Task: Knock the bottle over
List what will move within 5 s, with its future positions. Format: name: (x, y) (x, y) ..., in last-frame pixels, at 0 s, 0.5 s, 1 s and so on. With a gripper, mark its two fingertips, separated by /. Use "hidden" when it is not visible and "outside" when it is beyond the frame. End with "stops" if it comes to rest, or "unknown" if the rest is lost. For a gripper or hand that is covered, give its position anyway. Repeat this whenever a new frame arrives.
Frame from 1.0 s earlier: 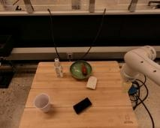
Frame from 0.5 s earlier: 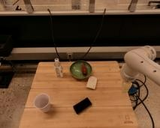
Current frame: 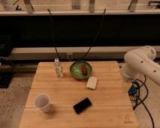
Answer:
robot's right gripper: (124, 93)/(119, 75) (124, 93)/(119, 75) (117, 87)/(112, 70) (111, 84)/(106, 67) (104, 80)/(98, 64) (98, 77)/(91, 61) (94, 76)/(86, 61) (89, 75)/(81, 61) (86, 74)/(78, 61) (85, 74)/(75, 60) (82, 71)/(74, 62)

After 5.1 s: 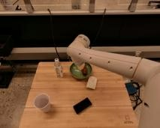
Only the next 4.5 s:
small white bottle: (58, 68) (58, 68) (58, 68) (58, 68) (58, 68) (58, 68) (58, 68) (58, 68) (57, 68) (54, 68)
robot's right gripper: (81, 71)/(74, 62) (77, 66)/(75, 64) (75, 64)/(74, 63) (73, 63)/(72, 62) (71, 63)/(70, 62) (69, 64)/(68, 63) (67, 65)/(66, 64) (65, 66)/(64, 65) (62, 66)/(61, 65) (59, 66)/(58, 65)

